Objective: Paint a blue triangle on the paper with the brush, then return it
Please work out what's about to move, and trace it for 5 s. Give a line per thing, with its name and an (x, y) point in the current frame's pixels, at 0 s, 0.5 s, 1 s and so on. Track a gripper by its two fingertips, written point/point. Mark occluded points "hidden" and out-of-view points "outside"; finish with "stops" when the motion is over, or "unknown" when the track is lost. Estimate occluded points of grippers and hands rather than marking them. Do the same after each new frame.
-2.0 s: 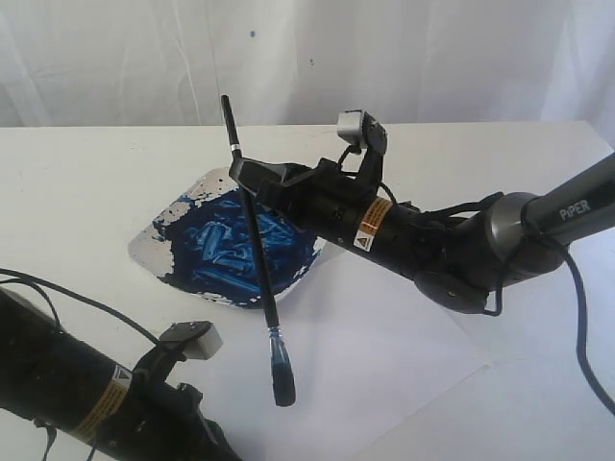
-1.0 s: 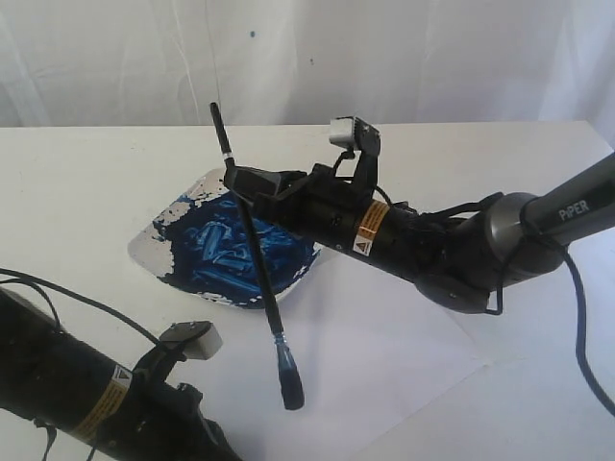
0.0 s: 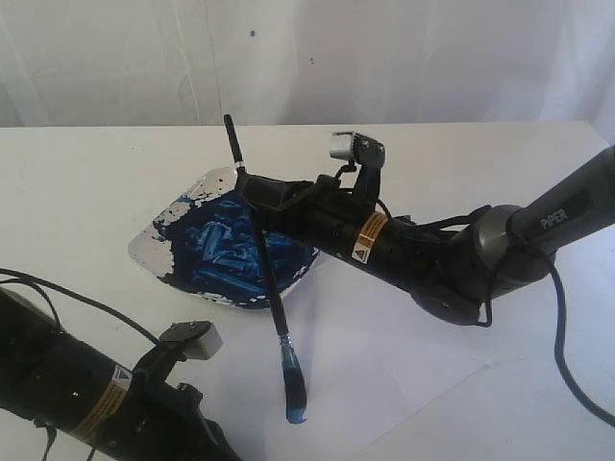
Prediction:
black paintbrush: (265, 267) (273, 250) (285, 228) (313, 183) (303, 192) (282, 215) (278, 224) (291, 208) (304, 182) (298, 166) (293, 181)
right gripper: (238, 189)/(244, 178) (248, 177)/(255, 166) (264, 159)/(270, 149) (299, 118)/(307, 109) (286, 124)/(293, 114) (258, 146)/(265, 135) (250, 157)/(257, 146) (265, 144)/(273, 134) (282, 120)/(291, 110) (270, 104)/(278, 92) (251, 118)/(258, 105)

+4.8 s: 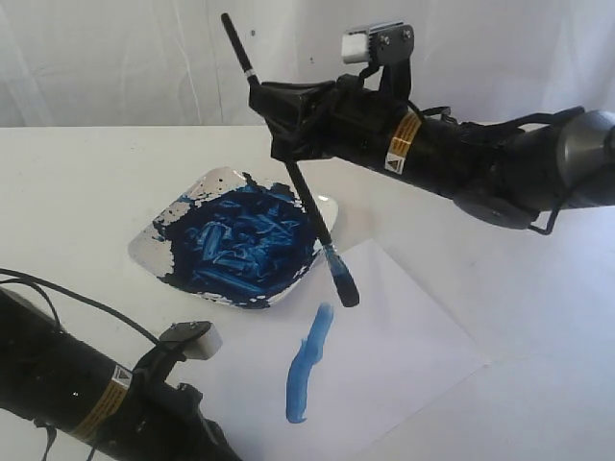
black paintbrush: (290, 162) (298, 209) (307, 256) (309, 258) (304, 234) (293, 212) (279, 192) (265, 173) (282, 237) (288, 259) (287, 246)
right gripper: (250, 99)/(258, 85) (252, 146)/(259, 134) (254, 194)/(261, 182) (260, 196)/(268, 184) (259, 173)/(267, 162) (250, 153)/(258, 142) (236, 135)/(244, 123) (222, 117)/(230, 105) (222, 184)/(228, 173) (230, 205)/(236, 194) (236, 191)/(243, 180)

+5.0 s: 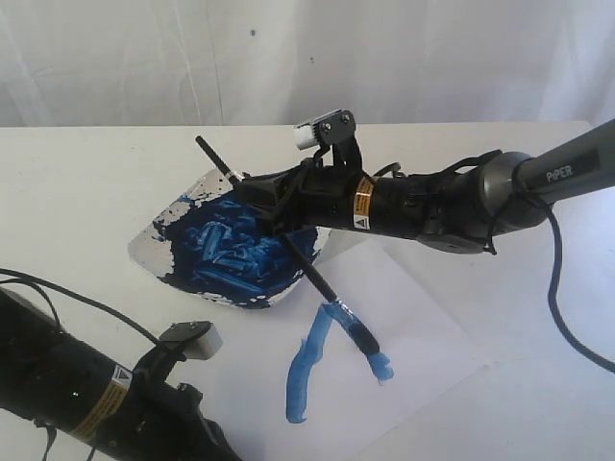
black paintbrush: (287, 246) (282, 221) (258, 192) (218, 243) (196, 277) (202, 288) (208, 299) (228, 293) (249, 288) (282, 278) (294, 254)
right gripper: (236, 191)/(243, 180) (234, 167)/(241, 156) (210, 136)/(218, 122) (164, 184)/(172, 170) (138, 218)/(146, 204) (142, 230)/(150, 216) (147, 241)/(155, 228) (167, 238)/(174, 225) (186, 234)/(193, 222) (222, 224)/(229, 212) (238, 197)/(245, 185)

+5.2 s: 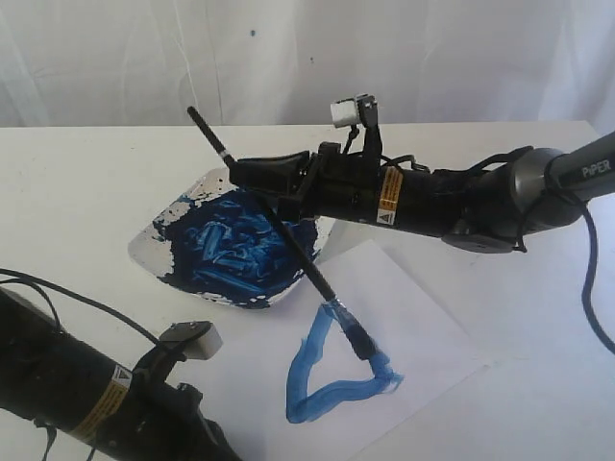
black paintbrush: (283, 233) (287, 160) (271, 125) (283, 144) (288, 152) (291, 168) (297, 190) (306, 189) (311, 194) (311, 200) (311, 203)
right gripper: (230, 175)/(236, 162) (268, 90)/(276, 78) (276, 59)/(287, 49) (300, 79)/(312, 70) (308, 84)/(320, 77) (312, 98)/(324, 92) (316, 122)/(328, 116) (320, 122)/(331, 117) (316, 128)/(326, 122) (317, 133)/(327, 127) (317, 136)/(328, 130)

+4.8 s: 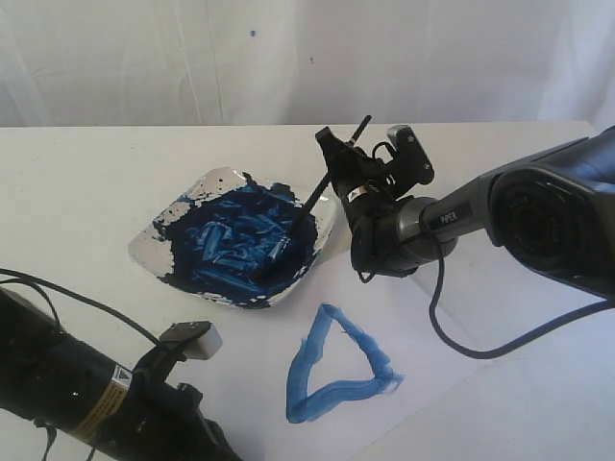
black paintbrush: (311, 201) (310, 206) (303, 209) (296, 211) stops
right gripper: (317, 134)/(328, 129) (317, 138)/(328, 133) (318, 139)/(328, 133) (318, 140)/(328, 134) (317, 131)/(328, 123) (337, 122)/(346, 111) (393, 104)/(404, 83) (465, 103)/(473, 74) (574, 63)/(584, 28) outside outside

